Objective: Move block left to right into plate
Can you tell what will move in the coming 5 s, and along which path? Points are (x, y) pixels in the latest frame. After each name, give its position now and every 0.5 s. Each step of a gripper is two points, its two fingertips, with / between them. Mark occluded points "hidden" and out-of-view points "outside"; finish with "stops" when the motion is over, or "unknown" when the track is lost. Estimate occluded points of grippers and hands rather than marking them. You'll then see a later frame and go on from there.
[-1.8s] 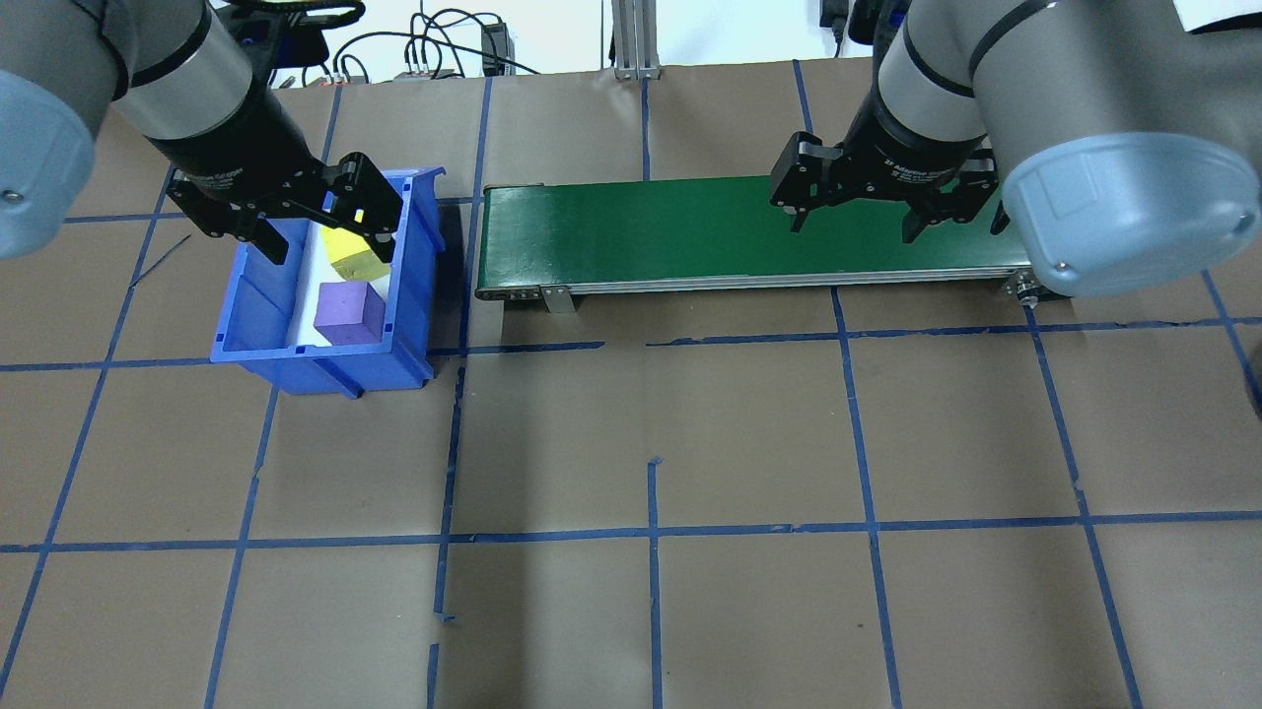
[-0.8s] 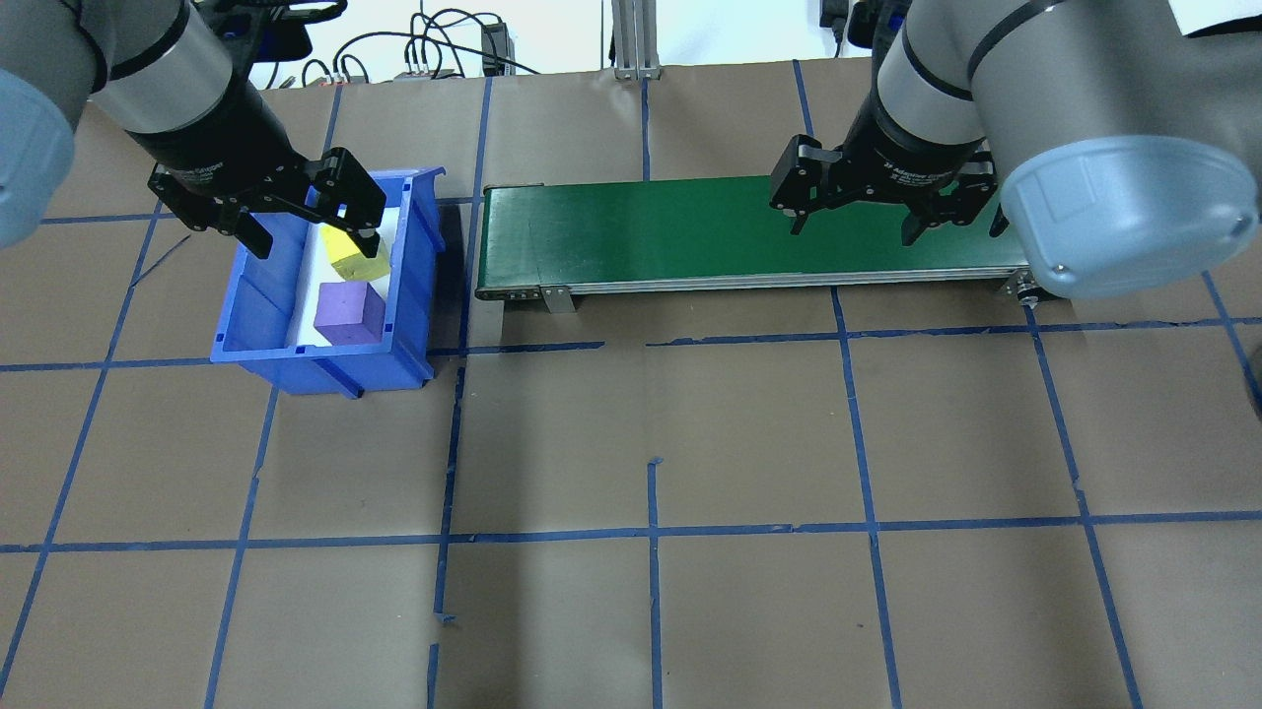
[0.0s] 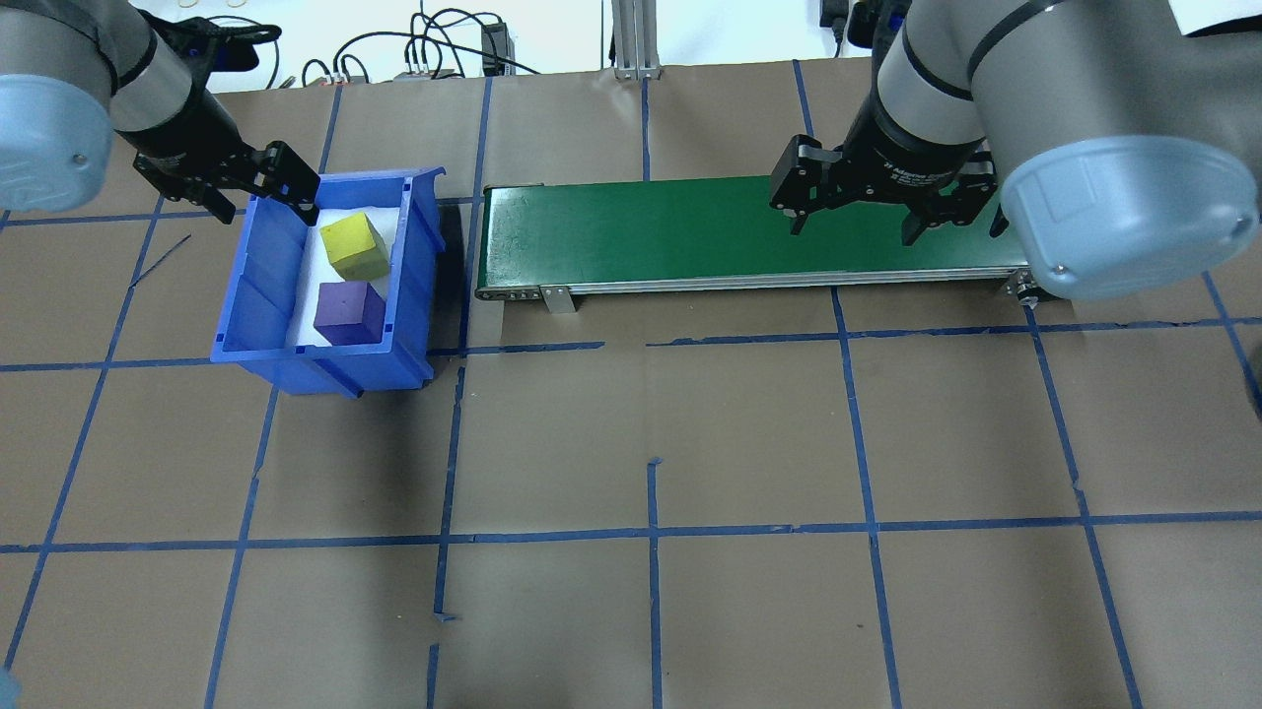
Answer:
purple cube: (349, 313) (349, 313) (349, 313) (349, 313) (347, 309) (324, 266) (320, 170) (472, 193) (525, 207) (539, 207) (561, 205)
left gripper: (229, 219)/(313, 221) (255, 243)/(335, 245) (282, 273)/(357, 274) (303, 302)/(373, 300) (310, 306)/(375, 307) (289, 262)/(351, 272) (278, 162)/(348, 179) (436, 184)/(495, 203) (489, 195)/(543, 214) (473, 180)/(521, 194) (340, 153)/(412, 171)

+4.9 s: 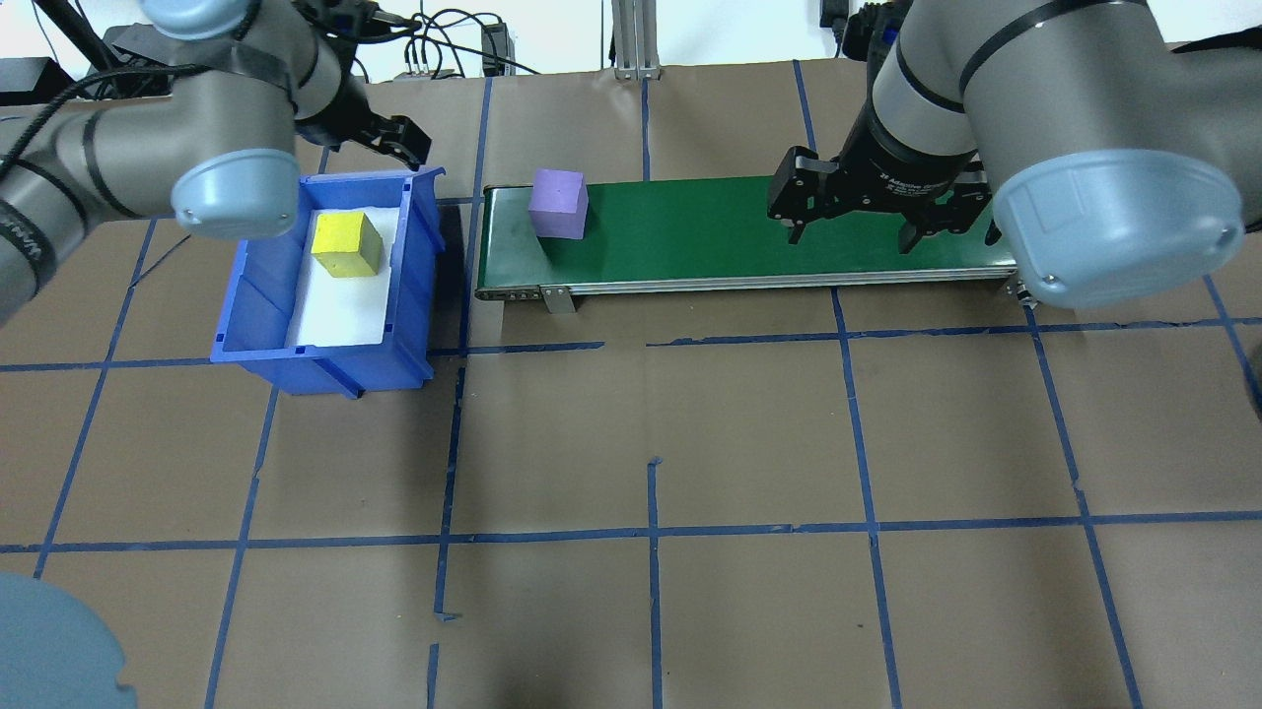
purple cube: (558, 205) (575, 204) (599, 202) (630, 201) (655, 201) (683, 199) (709, 198) (736, 197) (761, 196) (786, 195) (813, 195)
yellow cube: (347, 244) (347, 244) (349, 245) (353, 245) (345, 228) (315, 170) (407, 146) (486, 144) (521, 180) (557, 209) (599, 229)
left gripper: (347, 148)/(418, 167) (312, 175)/(386, 186) (300, 209)/(374, 216) (322, 235)/(387, 245) (316, 217)/(373, 230) (285, 156)/(344, 170) (380, 137)/(438, 153) (461, 138)/(519, 155) (494, 169)/(549, 184) (517, 177)/(578, 187) (492, 161)/(564, 170)

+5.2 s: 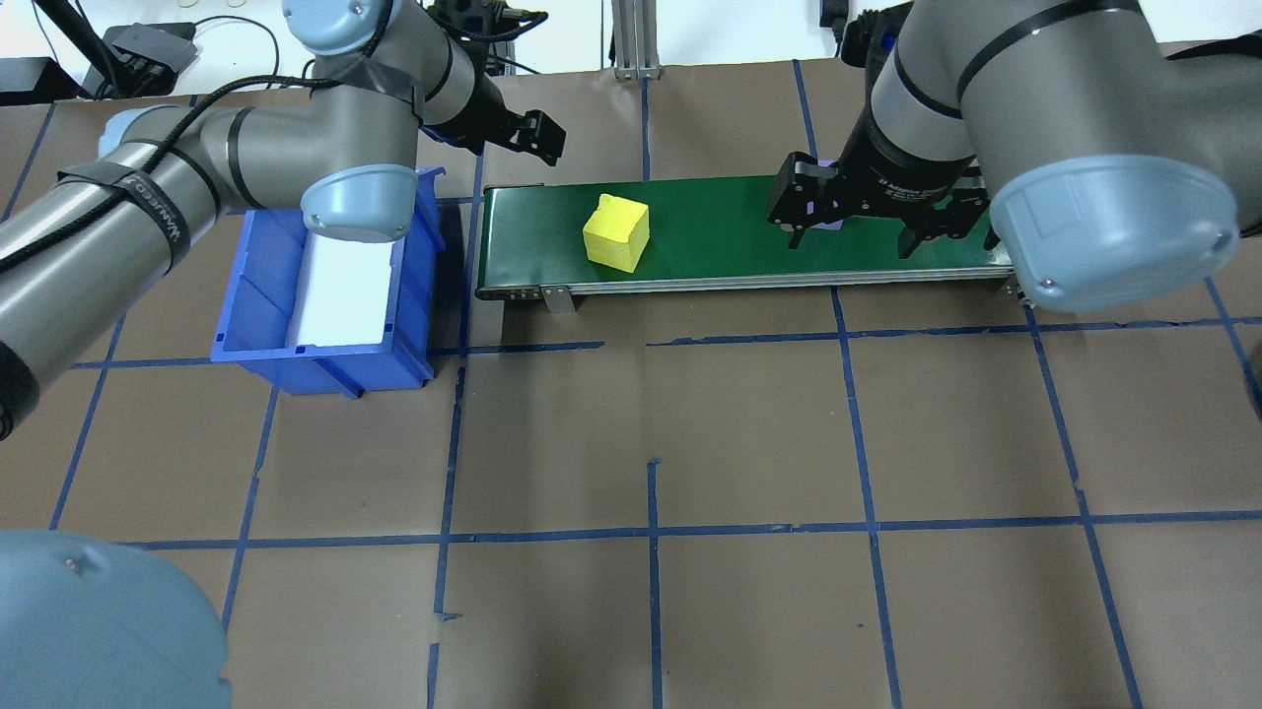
purple cube: (822, 195) (848, 194) (872, 193) (897, 191) (923, 191) (951, 189) (975, 187) (1002, 186) (1028, 187) (1028, 187) (1043, 188)
yellow cube: (615, 232) (642, 231) (670, 230) (695, 228) (720, 228) (746, 227) (772, 225) (799, 225) (825, 223) (848, 221) (861, 221)
left gripper: (479, 152)/(552, 162) (350, 146)/(431, 147) (268, 160)/(330, 160) (224, 163)/(261, 178) (213, 178)/(247, 194) (219, 187)/(250, 202) (219, 199)/(251, 217) stops
right gripper: (793, 246)/(901, 256) (793, 246)/(901, 256) (793, 246)/(901, 256) (794, 246)/(903, 256) (804, 242)/(914, 252) (865, 214)/(972, 227) (977, 164)/(1067, 170) (1016, 153)/(1087, 159) (1007, 167)/(1070, 172) (996, 176)/(1057, 175) (1008, 179)/(1071, 176)

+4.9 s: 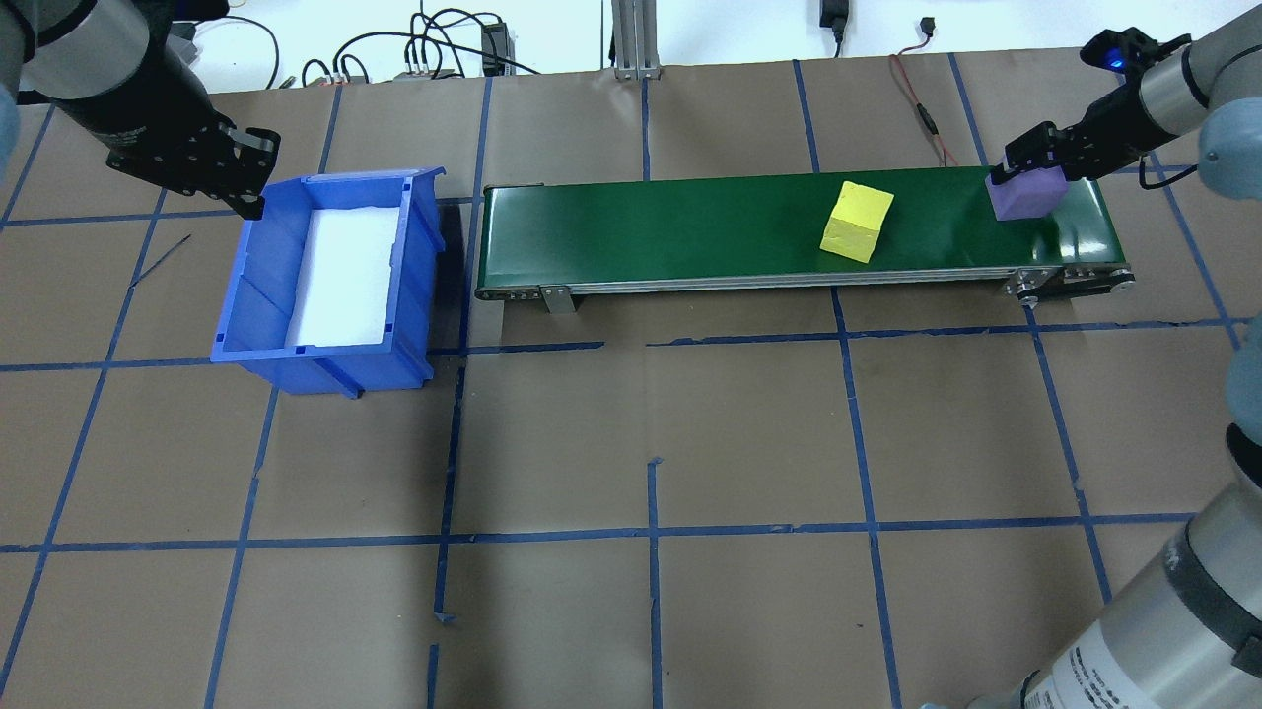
purple cube: (1027, 187) (1103, 192) hidden hidden hidden hidden hidden hidden hidden hidden hidden
yellow cube: (856, 221) (884, 221) (915, 220) (945, 218) (968, 217) (992, 217) (1017, 216) (1039, 214) (1051, 210) (1052, 208) (1069, 214)
left gripper: (225, 201)/(256, 217) (234, 218)/(263, 222) (229, 222)/(300, 223) (226, 226)/(334, 226) (232, 244)/(339, 242) (254, 264)/(363, 258) (280, 281)/(392, 271) (269, 284)/(384, 274) (254, 282)/(370, 274) stops
right gripper: (992, 177)/(1055, 175) (1073, 186)/(1136, 181) outside outside outside outside (1123, 225)/(1185, 228) (1059, 203)/(1116, 216) (1030, 196)/(1089, 210) (1024, 199)/(1092, 208) (1047, 208)/(1112, 213)

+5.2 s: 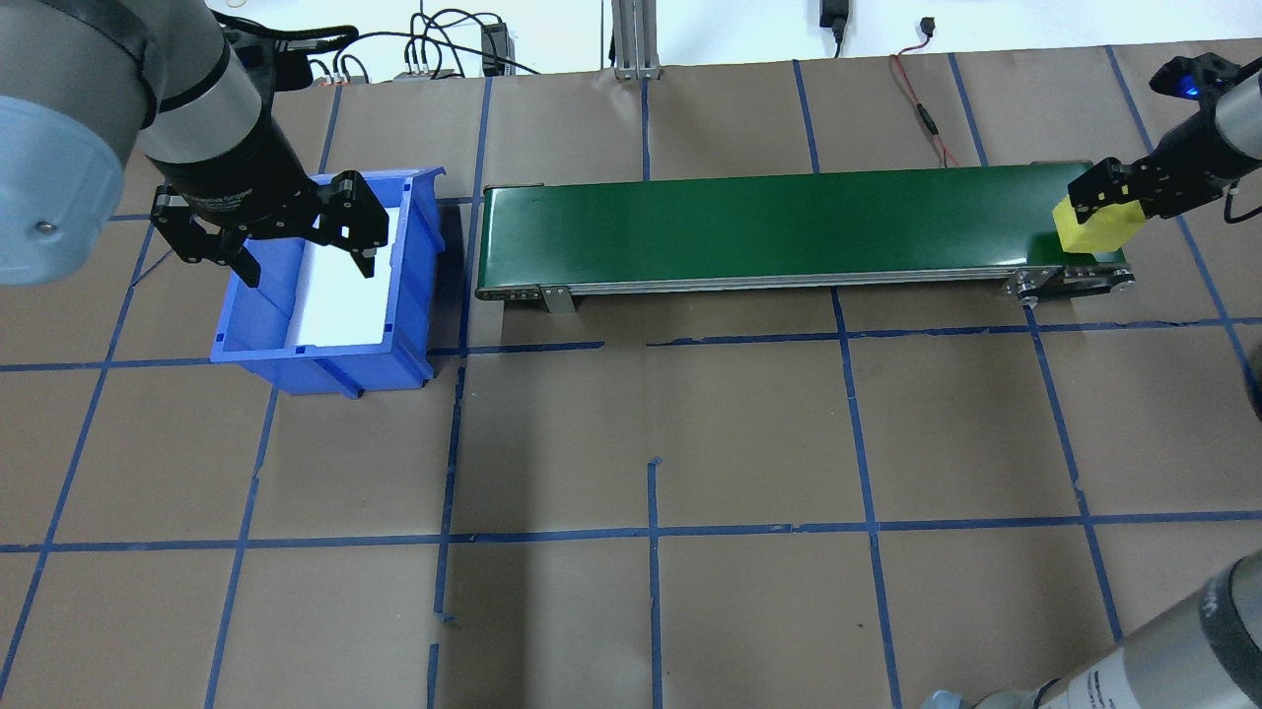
yellow cube: (1098, 219) (1211, 268) hidden hidden hidden hidden hidden hidden hidden hidden hidden
right gripper: (1077, 215)/(1140, 213) (1189, 270)/(1250, 252) outside outside outside outside outside (1167, 274)/(1254, 262) (1065, 264)/(1158, 259) (934, 258)/(1032, 260) (863, 260)/(963, 264)

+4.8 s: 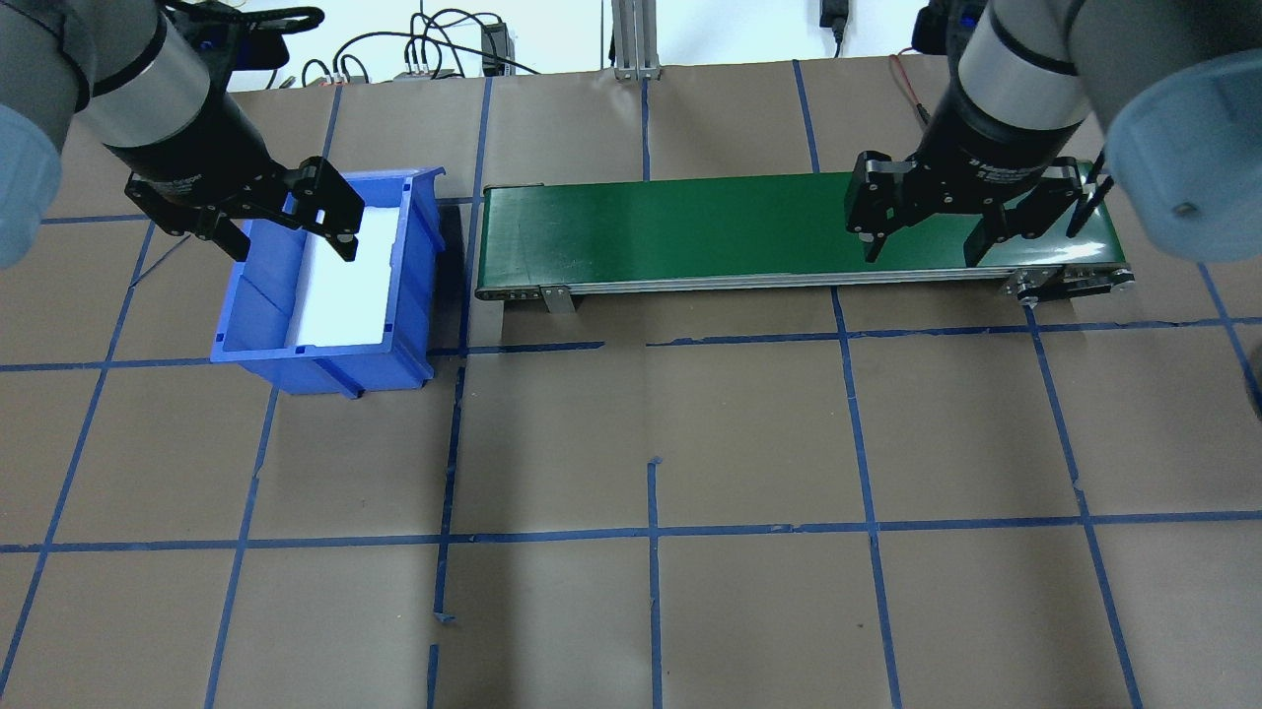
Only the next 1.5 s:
left gripper: (241, 258)/(349, 258) (260, 267)/(374, 253) (286, 276)/(398, 264) (286, 276)/(398, 269)

